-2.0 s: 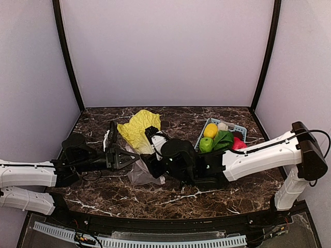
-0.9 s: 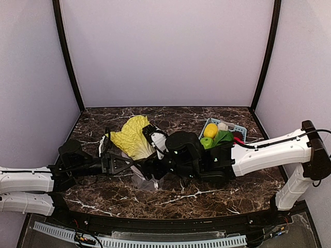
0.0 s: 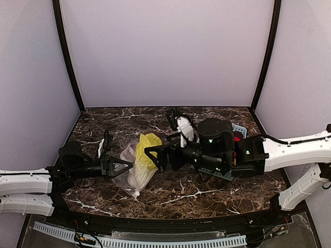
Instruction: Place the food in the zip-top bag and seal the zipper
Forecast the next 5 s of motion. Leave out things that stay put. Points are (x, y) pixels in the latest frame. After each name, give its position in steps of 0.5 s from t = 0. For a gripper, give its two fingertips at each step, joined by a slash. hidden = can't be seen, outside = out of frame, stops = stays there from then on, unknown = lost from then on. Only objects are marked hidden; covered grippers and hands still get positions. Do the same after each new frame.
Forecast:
yellow napa cabbage: (144, 160) (156, 174) (155, 174) (153, 177) (150, 182) (150, 186) (152, 189) (153, 190) (152, 191) stops
clear zip-top bag: (131, 169) (120, 171) (119, 172) (116, 172) (113, 172) (116, 170) (123, 171) (123, 173) (123, 174) (122, 176) (121, 176)
left gripper: (132, 164)/(132, 166) (132, 166)/(132, 167) (132, 169)/(132, 170) (134, 171)/(134, 173) (136, 174)/(136, 175) (139, 177)/(139, 178) (141, 183)/(140, 185) (141, 188)/(140, 190) (142, 188)/(141, 189) (143, 186)/(141, 188) (142, 184)/(141, 186)
right gripper: (145, 150)/(154, 160) (161, 159)/(169, 168) (159, 166)/(167, 173) (159, 171)/(165, 176) (157, 177)/(162, 180) (157, 183)/(161, 185) (157, 185)/(163, 189) (152, 187)/(160, 190) (149, 193)/(156, 195) (148, 200)/(155, 201) (150, 198)/(156, 199)

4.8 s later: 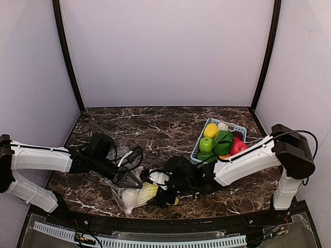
yellow napa cabbage: (150, 194) (152, 192) (157, 188) (159, 186) (159, 185) (158, 185) (158, 186) (156, 183) (156, 181) (157, 171) (155, 174)
clear zip-top bag: (121, 176) (121, 176) (122, 175) (126, 170) (126, 166) (125, 164) (126, 165) (126, 164) (128, 165) (124, 164) (123, 173)
left gripper: (142, 186)/(141, 188) (142, 182)/(141, 184) (140, 171)/(139, 174) (137, 180)/(136, 183) (139, 185)/(137, 188) (142, 186)/(140, 189) (147, 186)/(145, 189) (144, 186)/(143, 188) (144, 185)/(143, 188) (145, 189)/(144, 191) (150, 190)/(149, 193)
right gripper: (147, 202)/(155, 202) (154, 193)/(158, 195) (159, 189)/(161, 191) (160, 186)/(162, 189) (159, 185)/(161, 188) (158, 185)/(160, 188) (158, 186)/(160, 189) (156, 183)/(158, 186) (155, 179)/(157, 182) (156, 170)/(158, 172) (155, 172)/(157, 175)

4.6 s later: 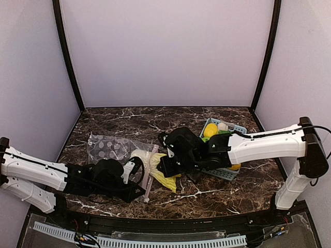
yellow napa cabbage: (157, 167) (154, 177) (151, 178) (150, 183) (149, 175) (148, 173) (150, 177) (154, 184) (154, 185) (152, 184) (148, 184)
clear zip-top bag: (122, 163) (123, 177) (118, 179) (117, 184) (120, 181) (122, 182) (121, 183) (121, 181) (119, 183) (118, 185) (117, 187)
left gripper: (145, 191)/(144, 193) (152, 190)/(151, 192) (146, 190)/(145, 192) (147, 189)/(146, 191) (151, 192)/(150, 194) (156, 193)/(155, 195) (154, 189)/(153, 191) (148, 191)/(147, 193) (147, 192)/(146, 194) (148, 194)/(147, 196) (149, 194)/(148, 196)
right gripper: (157, 166)/(159, 169) (154, 174)/(156, 177) (150, 177)/(152, 179) (150, 183)/(153, 186) (153, 171)/(155, 174) (154, 164)/(157, 169) (154, 169)/(156, 175) (161, 181)/(166, 186) (160, 185)/(165, 188) (158, 186)/(161, 189) (154, 185)/(156, 187)

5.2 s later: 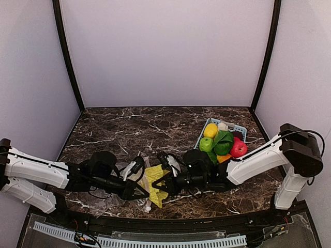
yellow napa cabbage: (147, 184) (138, 185) (142, 185) (147, 186) (147, 187) (147, 187) (147, 181) (149, 170) (153, 165) stops
clear zip-top bag: (117, 187) (111, 199) (114, 192) (117, 190) (116, 191) (117, 189) (124, 175) (137, 156) (142, 152) (139, 157) (139, 157)
left gripper: (149, 194)/(148, 196) (153, 194)/(152, 196) (150, 186)/(149, 188) (145, 170)/(144, 172) (150, 169)/(148, 172) (152, 168)/(151, 170) (156, 162)/(155, 164) (163, 156)/(162, 158) (165, 152)/(164, 154) (160, 147)/(159, 149) (160, 148)/(159, 150)
right gripper: (152, 184)/(154, 187) (148, 183)/(151, 187) (150, 184)/(152, 188) (152, 187)/(154, 189) (152, 188)/(154, 190) (153, 188)/(154, 190) (151, 182)/(153, 184) (153, 171)/(155, 173) (157, 168)/(159, 171) (157, 175)/(159, 178) (164, 173)/(166, 176)

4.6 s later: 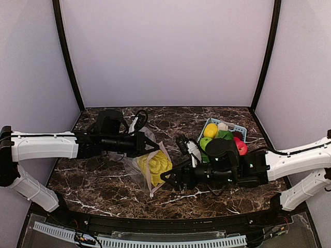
yellow napa cabbage: (154, 166) (153, 167) (153, 168) (153, 169) (153, 169) (153, 169) (153, 169) (153, 167) (155, 159) (157, 155) (158, 154)
clear zip-top bag: (139, 157) (139, 157) (139, 158) (139, 158) (139, 158) (139, 158) (139, 158) (139, 154) (141, 149) (144, 147) (147, 147)
left gripper: (160, 147)/(159, 149) (160, 148)/(159, 150) (159, 149)/(159, 151) (159, 150)/(159, 151) (159, 150)/(159, 151) (159, 150)/(158, 152) (158, 151)/(158, 153) (148, 150)/(148, 152) (141, 166)/(140, 168) (145, 168)/(144, 170) (152, 164)/(152, 166)
right gripper: (160, 175)/(162, 178) (165, 173)/(167, 176) (169, 170)/(171, 173) (171, 168)/(172, 171) (169, 167)/(170, 170) (168, 166)/(169, 169) (168, 165)/(169, 167) (166, 159)/(167, 161) (165, 147)/(165, 149) (165, 143)/(166, 145) (166, 142)/(167, 144)

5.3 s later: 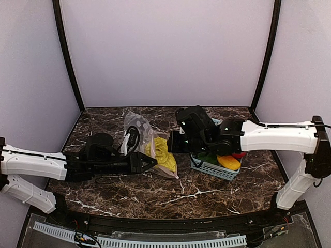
yellow napa cabbage: (159, 153) (160, 154) (160, 142) (159, 151) (155, 151) (151, 151) (148, 150) (147, 151) (147, 151) (149, 145) (151, 139)
clear zip-top bag: (149, 146) (152, 147) (161, 137) (161, 146) (156, 146) (151, 146) (146, 146) (145, 146) (145, 146) (148, 140) (151, 134)
left gripper: (157, 161)/(157, 163) (157, 158)/(156, 160) (148, 131)/(148, 133) (144, 138)/(144, 140) (143, 137)/(143, 139) (142, 135)/(141, 136) (141, 133)/(140, 134) (141, 133)/(140, 134) (141, 132)/(140, 134) (140, 124)/(140, 125) (139, 115)/(139, 116)
right gripper: (167, 142)/(168, 144) (168, 144)/(168, 146) (175, 135)/(175, 137) (177, 146)/(177, 148) (175, 148)/(176, 150) (172, 149)/(174, 152) (170, 151)/(173, 154) (169, 150)/(172, 153) (169, 149)/(171, 151) (166, 138)/(167, 140) (163, 126)/(164, 128)

